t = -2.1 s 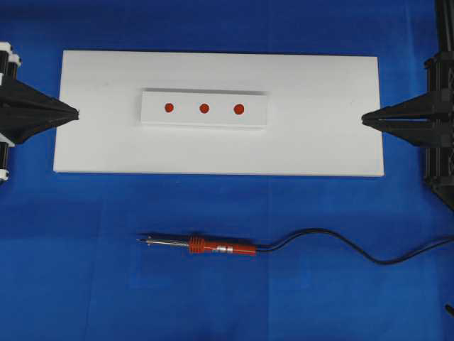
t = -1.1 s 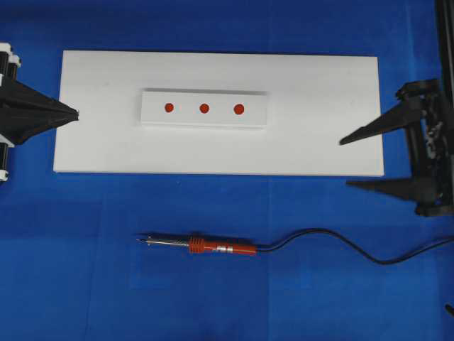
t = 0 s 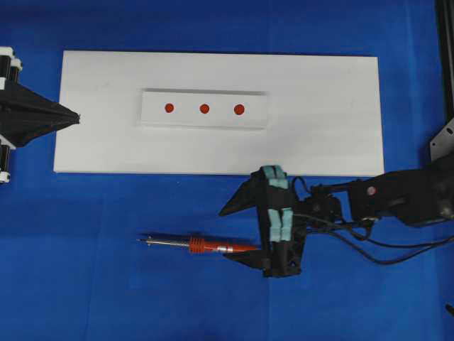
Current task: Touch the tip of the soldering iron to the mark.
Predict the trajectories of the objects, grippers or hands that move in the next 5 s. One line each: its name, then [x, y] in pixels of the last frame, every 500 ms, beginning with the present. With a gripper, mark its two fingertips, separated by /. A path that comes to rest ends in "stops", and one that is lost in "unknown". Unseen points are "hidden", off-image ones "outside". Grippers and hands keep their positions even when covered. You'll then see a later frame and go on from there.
red-handled soldering iron: [203, 246] [203, 246] [203, 245] [203, 243] [215, 230] [224, 206] [229, 182] [236, 146] [249, 121] [262, 96] [261, 95]
robot's right gripper: [227, 261]/[226, 211] [215, 265]/[219, 220] [212, 260]/[215, 234] [211, 249]/[211, 243] [224, 237]/[224, 231] [241, 224]/[241, 217] [243, 211]/[243, 204] [243, 137]/[243, 130] [249, 94]/[250, 88] [274, 101]/[275, 95] [271, 101]/[273, 94]

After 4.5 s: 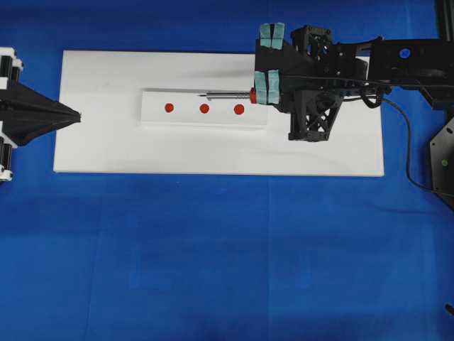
red-handled soldering iron: [262, 96] [261, 95] [259, 94] [259, 94] [238, 102] [231, 104] [223, 106] [222, 107] [222, 107] [223, 107] [229, 89]
robot's right gripper: [274, 101]/[275, 95] [271, 101]/[273, 94] [270, 100]/[271, 94] [270, 100]/[271, 94] [252, 107]/[253, 101] [239, 113]/[239, 107] [239, 111]/[239, 105] [238, 112]/[239, 106] [239, 112]/[239, 106] [241, 111]/[242, 106] [242, 94]/[243, 88]

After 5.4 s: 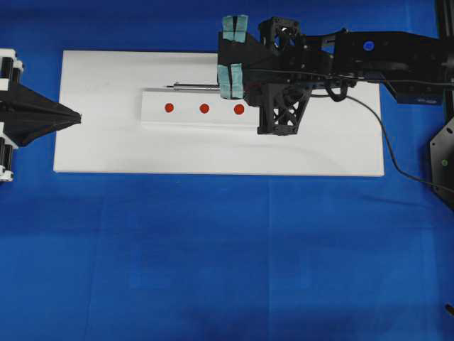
red-handled soldering iron: [231, 89] [256, 94] [278, 97] [278, 97] [278, 97] [274, 104] [265, 106] [260, 107] [259, 106] [258, 105] [260, 99]
robot's right gripper: [244, 95]/[245, 88] [270, 100]/[271, 94] [290, 104]/[291, 97] [290, 104]/[291, 97] [290, 104]/[291, 97] [289, 109]/[289, 103] [280, 112]/[281, 106] [278, 111]/[279, 105] [278, 112]/[279, 107] [278, 112]/[279, 107] [276, 106]/[277, 99]

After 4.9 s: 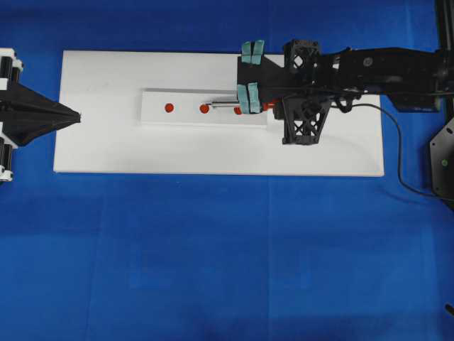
red-handled soldering iron: [258, 104] [267, 86] [277, 86] [309, 92] [314, 93] [316, 94] [309, 97] [293, 106] [289, 109] stops
robot's right gripper: [276, 110]/[276, 104] [283, 91]/[284, 85] [288, 92]/[289, 85] [327, 99]/[328, 92] [331, 99]/[332, 93] [331, 99]/[332, 93] [325, 103]/[326, 96] [309, 111]/[310, 105] [308, 115]/[309, 110] stops

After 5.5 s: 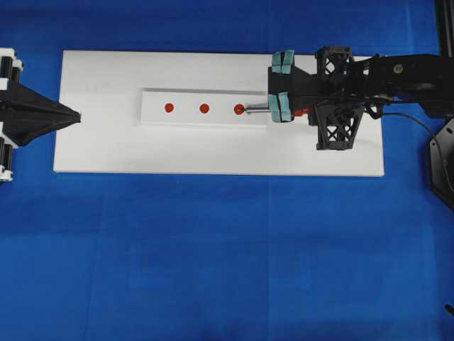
red-handled soldering iron: [290, 110] [307, 91] [311, 87] [314, 96] [315, 160] [309, 214] [265, 224] [213, 229] [197, 238] [194, 244] [194, 247]
robot's right gripper: [312, 115]/[312, 109] [324, 97]/[325, 90] [328, 93]/[329, 86] [333, 96]/[334, 90] [328, 162]/[329, 155] [327, 228]/[328, 221] [286, 230]/[286, 223] [221, 238]/[222, 231] [209, 243]/[210, 236] [208, 253]/[209, 247] [208, 255]/[209, 246]

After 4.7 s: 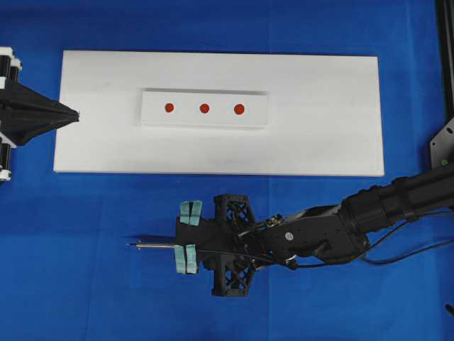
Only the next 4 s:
robot's right gripper: [208, 254]/[209, 248] [206, 269]/[212, 234] [209, 267]/[216, 221] [220, 252]/[228, 202] [212, 177]/[224, 130] [225, 142]/[238, 95] [300, 135]/[311, 84] [359, 132]/[368, 82] [371, 137]/[379, 89]

